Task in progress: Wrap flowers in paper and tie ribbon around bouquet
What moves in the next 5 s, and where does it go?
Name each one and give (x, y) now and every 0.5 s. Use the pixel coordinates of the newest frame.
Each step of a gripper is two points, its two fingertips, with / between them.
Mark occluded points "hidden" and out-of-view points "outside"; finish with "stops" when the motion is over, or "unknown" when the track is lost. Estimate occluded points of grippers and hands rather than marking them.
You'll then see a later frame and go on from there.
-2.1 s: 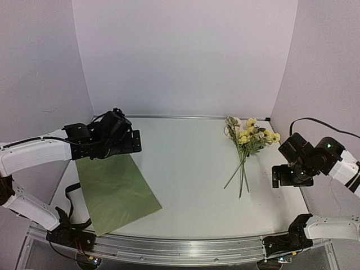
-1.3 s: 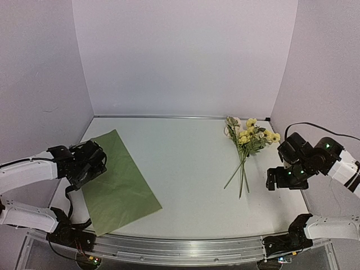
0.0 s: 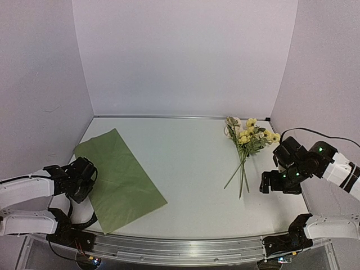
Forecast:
green and tan wrapping paper: (116, 181) (116, 181) (116, 181) (116, 181) (115, 180) (115, 177) (126, 171) (133, 175) (135, 177) (136, 177) (144, 172)
robot's left gripper: (85, 190)/(86, 188) (79, 195)/(91, 181) (83, 200)/(93, 184) (88, 198)/(95, 185) (91, 196)/(95, 190) (89, 186)/(90, 186) (100, 162)/(101, 162) (109, 164)/(110, 164) (112, 162)/(112, 162) (112, 163)/(112, 163) (104, 178)/(114, 164)
robot's right gripper: (261, 189)/(283, 190) (233, 193)/(257, 190) (169, 196)/(189, 194) (154, 203)/(171, 202) (153, 201)/(164, 201) (154, 201)/(162, 202) (162, 196)/(178, 193) (156, 214)/(169, 189) (142, 218)/(150, 191) (143, 205)/(146, 194) (151, 202)/(151, 201)

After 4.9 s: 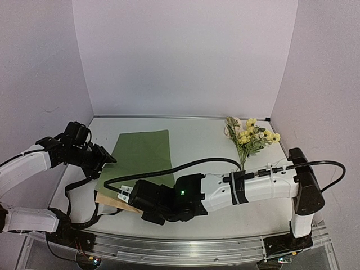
green and tan wrapping paper: (139, 174) (164, 167) (173, 165) (172, 163) (171, 159) (186, 154) (197, 158) (198, 166) (192, 159) (184, 145) (181, 133)
robot's left gripper: (108, 172)/(115, 161) (97, 185)/(108, 167) (110, 197)/(116, 180) (118, 198)/(123, 181) (125, 175)/(125, 175) (164, 123)/(164, 123) (185, 142)/(185, 142) (193, 153)/(194, 153) (195, 155)/(196, 156) (177, 143)/(177, 143) (143, 79)/(143, 79)
robot's right gripper: (149, 202)/(149, 202) (163, 183)/(163, 183) (166, 184)/(166, 184) (165, 178)/(165, 178) (168, 178)/(168, 178) (186, 176)/(186, 176) (204, 177)/(227, 169) (197, 176)/(217, 159) (198, 165)/(210, 156) (206, 146)/(206, 146) (215, 106)/(215, 106)

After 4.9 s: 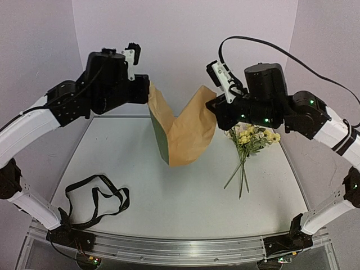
green and tan wrapping paper: (183, 127) (175, 148) (169, 164) (163, 164) (160, 164) (157, 164) (158, 164) (159, 165) (161, 169) (163, 175) (163, 177)
robot's left gripper: (148, 85)/(148, 85) (124, 147)/(124, 147) (105, 166)/(105, 166) (100, 151)/(100, 151) (92, 140)/(95, 139) (84, 132)/(103, 126) (151, 150)/(173, 153) (179, 163)/(199, 169) (185, 173)/(204, 182) (187, 183)/(206, 194) (173, 171)/(194, 177)
robot's right gripper: (208, 105)/(208, 105) (231, 172)/(231, 172) (224, 195)/(226, 195) (204, 209)/(227, 200) (212, 201)/(232, 194) (219, 181)/(240, 180) (234, 173)/(255, 176) (246, 170)/(266, 177) (248, 172)/(268, 178) (244, 164)/(263, 169) (238, 157)/(249, 160)

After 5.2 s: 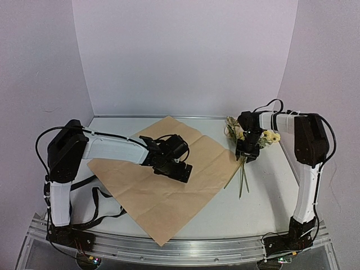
green and tan wrapping paper: (163, 177) (163, 177) (167, 175) (176, 175) (178, 178) (176, 184) (174, 189) stops
bunch of yellow and pink flowers: (247, 144) (247, 144) (251, 140) (257, 129) (250, 127) (236, 129) (222, 132) (195, 131) (185, 145) (183, 150) (183, 150)
robot's left gripper: (168, 172)/(189, 177) (167, 178)/(188, 183) (170, 179)/(190, 184) (184, 179)/(203, 185) (193, 188)/(210, 198) (181, 195)/(197, 208) (157, 177)/(175, 181) (143, 190)/(154, 190) stops
robot's right gripper: (238, 159)/(247, 162) (241, 165)/(244, 166) (244, 163)/(245, 163) (253, 148)/(254, 148) (260, 154)/(261, 154) (252, 158)/(254, 158) (225, 156)/(226, 157) (186, 159)/(188, 159) (175, 164)/(186, 168) (176, 165)/(184, 167) (178, 170)/(183, 171)

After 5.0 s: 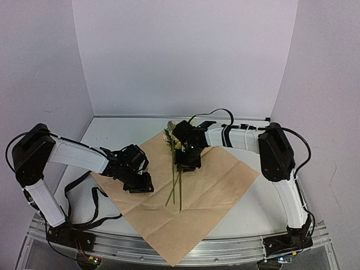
robot's left gripper: (145, 191)/(153, 190) (145, 191)/(153, 190) (145, 191)/(153, 190) (144, 190)/(154, 190) (136, 195)/(151, 192) (131, 227)/(148, 221) (139, 223)/(143, 219) (141, 218)/(142, 217) (141, 216)/(141, 215) stops
robot's right gripper: (178, 170)/(183, 171) (182, 168)/(183, 168) (179, 160)/(180, 161) (174, 164)/(189, 167) (192, 183)/(210, 174) (200, 217)/(212, 196) (200, 239)/(201, 213) (198, 252)/(192, 229) (188, 254)/(183, 234) (186, 257)/(181, 236) (185, 259)/(181, 238)

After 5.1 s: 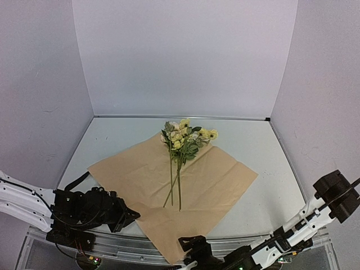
green and tan wrapping paper: (173, 188) (173, 188) (174, 183) (175, 177) (175, 173) stops
robot's left gripper: (139, 216)/(139, 215) (139, 216)/(139, 215) (131, 218)/(141, 207) (123, 200)/(137, 193) (144, 184)/(155, 184) (149, 192)/(156, 192) (148, 198)/(152, 197) (149, 200)/(151, 199) (150, 200)/(153, 200) (152, 200)/(155, 200) (154, 201)/(156, 201)
robot's right gripper: (185, 259)/(180, 239) (176, 248)/(176, 246) (179, 224)/(179, 223) (174, 182)/(174, 182) (174, 173)/(174, 173) (175, 166)/(175, 165) (171, 166)/(171, 166) (175, 170)/(189, 154) (213, 189)/(231, 186) (202, 191)/(210, 194) (203, 199)/(210, 201)

